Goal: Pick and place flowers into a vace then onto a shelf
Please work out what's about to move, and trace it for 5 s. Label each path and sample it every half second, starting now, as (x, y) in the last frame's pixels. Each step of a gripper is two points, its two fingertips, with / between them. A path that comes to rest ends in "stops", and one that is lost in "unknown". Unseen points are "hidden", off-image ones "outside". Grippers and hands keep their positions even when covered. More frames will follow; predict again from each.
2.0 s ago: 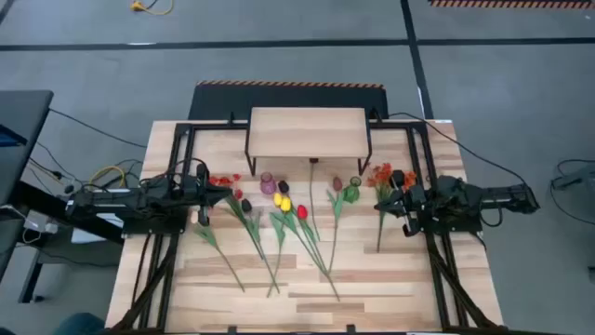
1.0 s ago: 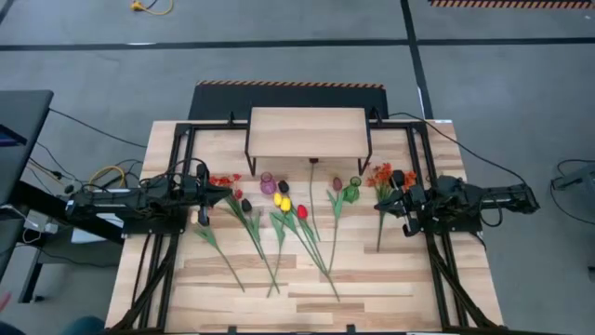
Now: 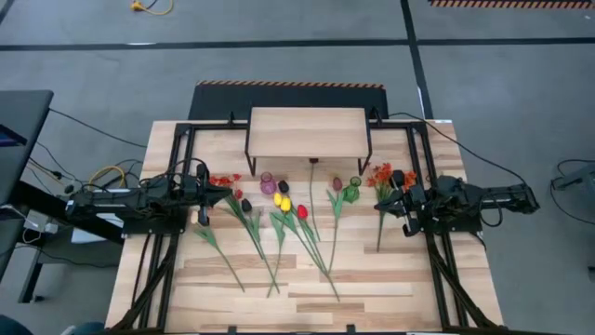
robot's left gripper: (233, 192)/(233, 192) (233, 192)/(233, 192) (233, 192)/(233, 192) (233, 192)/(233, 192) (233, 192)/(233, 192) (233, 192)/(233, 192) (233, 192)/(233, 192) (233, 192)/(233, 192) (233, 192)/(233, 192) (220, 180)/(220, 180) (218, 205)/(218, 205)
robot's right gripper: (374, 207)/(374, 207) (374, 207)/(374, 207) (374, 207)/(374, 207) (374, 207)/(374, 207) (374, 207)/(374, 207) (374, 207)/(374, 207) (374, 207)/(374, 207) (374, 207)/(374, 207) (374, 207)/(374, 207) (374, 204)/(374, 204) (395, 204)/(395, 204)

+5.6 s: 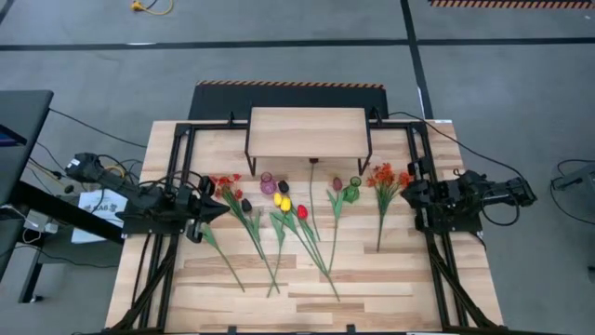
robot's right gripper: (400, 192)/(400, 192) (380, 197)/(380, 196) (361, 202)/(361, 196) (355, 211)/(354, 206) (348, 228)/(348, 224) (340, 223)/(342, 221) (332, 225)/(334, 223) (330, 225)/(333, 222) (332, 221)/(335, 219) (330, 224)/(333, 222) (336, 219)/(340, 217)

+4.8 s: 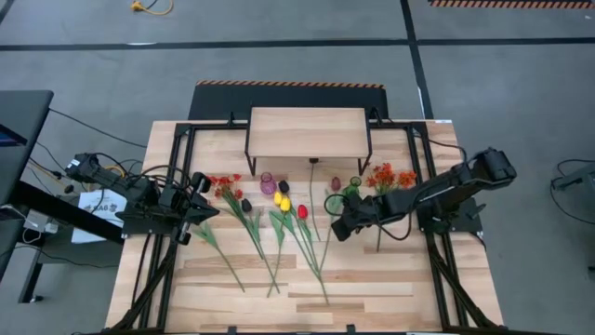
robot's left gripper: (219, 213)/(219, 213) (219, 213)/(219, 213) (219, 213)/(219, 213) (219, 213)/(219, 213) (219, 213)/(219, 213) (219, 213)/(219, 213) (222, 217)/(222, 217) (226, 220)/(226, 220) (228, 219)/(227, 222) (231, 217)/(229, 227) (231, 217)/(228, 227)
robot's right gripper: (339, 222)/(342, 219) (335, 215)/(338, 213) (324, 217)/(326, 215) (330, 222)/(333, 220) (331, 226)/(334, 224) (328, 226)/(331, 224) (315, 237)/(317, 234) (289, 259)/(288, 253) (283, 253)/(281, 235) (287, 244)/(290, 224) (302, 230)/(311, 216)

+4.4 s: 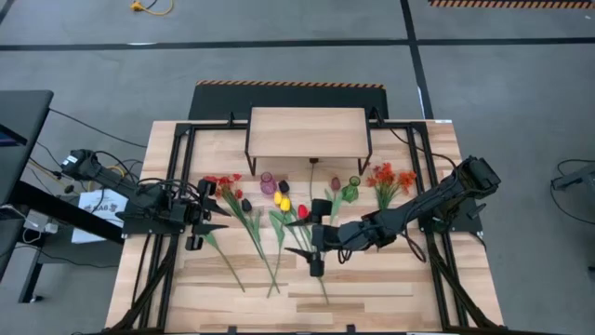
red tulip: (310, 243) (310, 243) (310, 243) (310, 243) (310, 243) (310, 243) (310, 243) (312, 242) (314, 237) (317, 230) (323, 220)
robot's right gripper: (285, 248)/(287, 226) (297, 233)/(306, 218) (302, 235)/(311, 222) (301, 235)/(312, 223) (301, 236)/(312, 225) (302, 235)/(312, 225) (306, 231)/(312, 226) (309, 230)/(310, 228) (307, 227)/(307, 227) (309, 221)/(309, 221) (317, 212)/(317, 212)

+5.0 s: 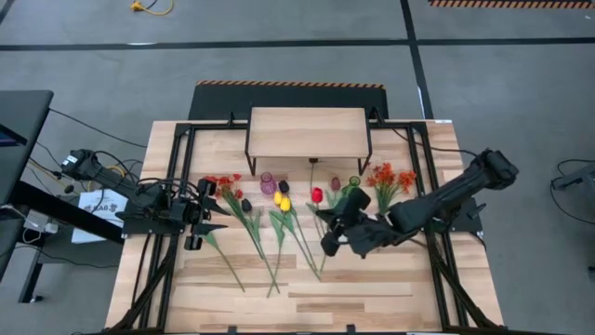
red tulip: (323, 220) (335, 203) (347, 181) (359, 159) (368, 140) (368, 136) (368, 135) (367, 135) (367, 136) (367, 138) (365, 143)
robot's right gripper: (317, 212)/(317, 212) (329, 196)/(329, 196) (353, 167)/(353, 167) (366, 147)/(366, 147) (368, 135)/(368, 135) (370, 129)/(370, 129) (366, 130)/(366, 130) (367, 128)/(367, 128) (372, 126)/(372, 126) (369, 128)/(369, 128) (368, 134)/(368, 134)

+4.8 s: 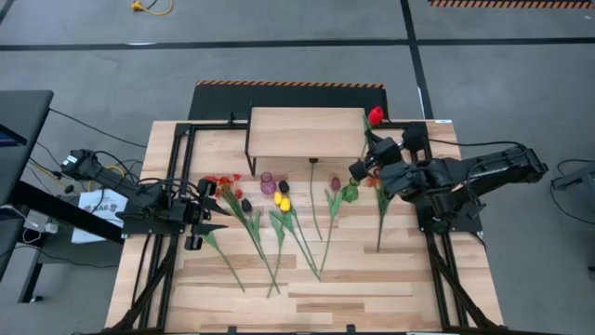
red tulip: (367, 139) (362, 150) (357, 161) (359, 156) (360, 151) stops
robot's right gripper: (367, 132)/(367, 132) (359, 144)/(359, 144) (354, 154)/(354, 154) (351, 167)/(357, 158) (352, 192)/(356, 184) (351, 208)/(355, 202) (341, 224)/(347, 221) (327, 220)/(334, 217) stops

